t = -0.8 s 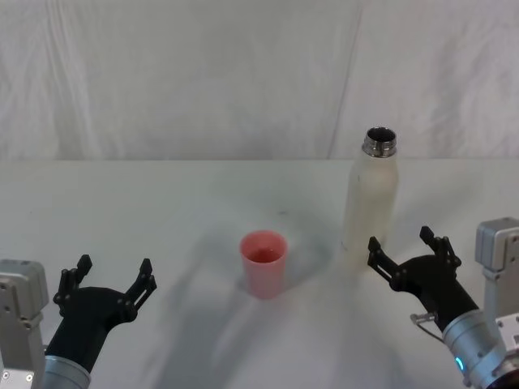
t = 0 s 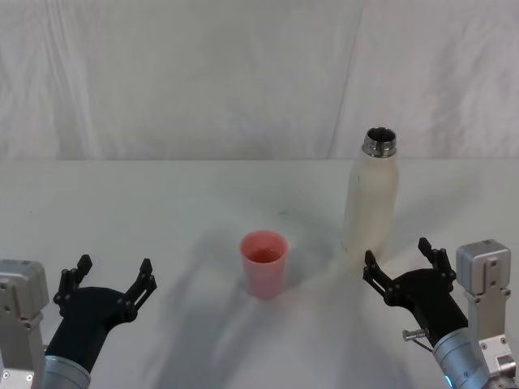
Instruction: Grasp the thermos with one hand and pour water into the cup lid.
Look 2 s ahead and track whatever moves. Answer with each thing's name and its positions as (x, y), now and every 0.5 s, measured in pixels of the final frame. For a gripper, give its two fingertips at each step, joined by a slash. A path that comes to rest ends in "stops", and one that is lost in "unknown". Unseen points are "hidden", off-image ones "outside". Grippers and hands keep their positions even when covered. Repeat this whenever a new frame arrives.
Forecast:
robot's right gripper: (369, 244)/(420, 233) (383, 237)/(437, 228) (396, 241)/(450, 233) (384, 244)/(438, 234) (380, 247)/(433, 237)

